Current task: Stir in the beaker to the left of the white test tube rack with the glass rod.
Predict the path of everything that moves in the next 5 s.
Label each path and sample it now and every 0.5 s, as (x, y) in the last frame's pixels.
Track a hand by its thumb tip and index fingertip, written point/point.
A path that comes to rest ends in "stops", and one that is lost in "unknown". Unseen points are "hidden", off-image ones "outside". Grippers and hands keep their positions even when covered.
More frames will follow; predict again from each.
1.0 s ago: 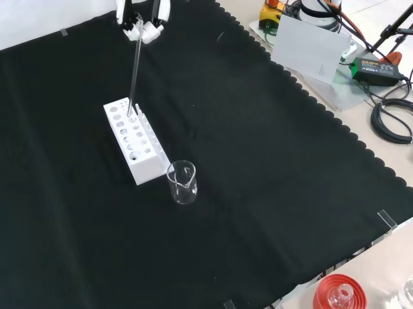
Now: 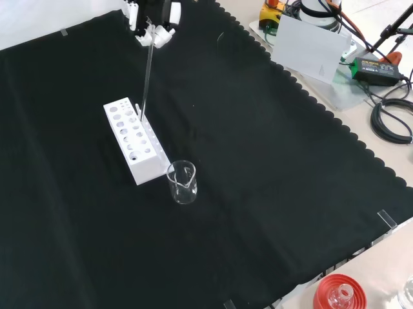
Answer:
glass stirring rod: (148, 73) (163, 84) (176, 100) (179, 107) (189, 118) (190, 126) (184, 128) (179, 138) (177, 145) (178, 149) (180, 152)
white five-fingered robot hand: (157, 38)/(147, 39) (172, 46)/(163, 48) (185, 62)/(176, 64) (189, 70)/(180, 73) (198, 81)/(189, 84) (199, 90)/(191, 93) (194, 93)/(185, 96) (187, 104)/(178, 108) (183, 111)/(174, 115) (184, 115)/(175, 119) (185, 119)/(177, 123)

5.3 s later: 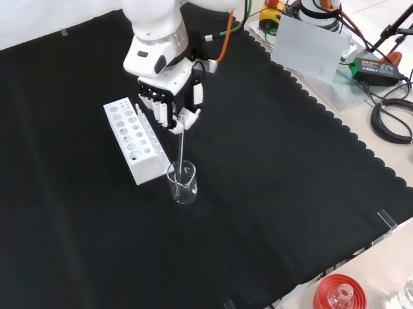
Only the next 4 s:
glass stirring rod: (181, 154) (171, 147) (175, 139) (186, 139) (194, 151) (191, 158) (179, 150) (174, 142) (180, 139)
white five-fingered robot hand: (186, 122)/(177, 126) (171, 114)/(163, 118) (174, 101)/(166, 105) (190, 104)/(182, 109) (198, 118)/(190, 124) (196, 127)/(188, 132) (181, 116)/(173, 121) (177, 108)/(168, 112) (184, 105)/(176, 109)

